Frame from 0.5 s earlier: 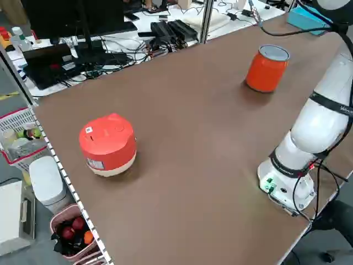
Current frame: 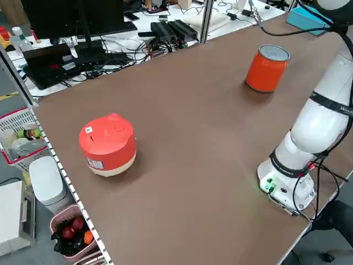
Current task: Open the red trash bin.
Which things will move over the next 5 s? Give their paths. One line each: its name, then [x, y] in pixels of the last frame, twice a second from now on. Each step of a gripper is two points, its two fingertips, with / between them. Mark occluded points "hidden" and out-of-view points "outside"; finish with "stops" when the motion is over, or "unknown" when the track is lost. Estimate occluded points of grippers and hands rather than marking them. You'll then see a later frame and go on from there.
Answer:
black robot gripper: outside outside outside [267, 24]/[269, 23] [263, 39]/[266, 38] [262, 47]/[264, 47] [261, 52]/[263, 51] stops

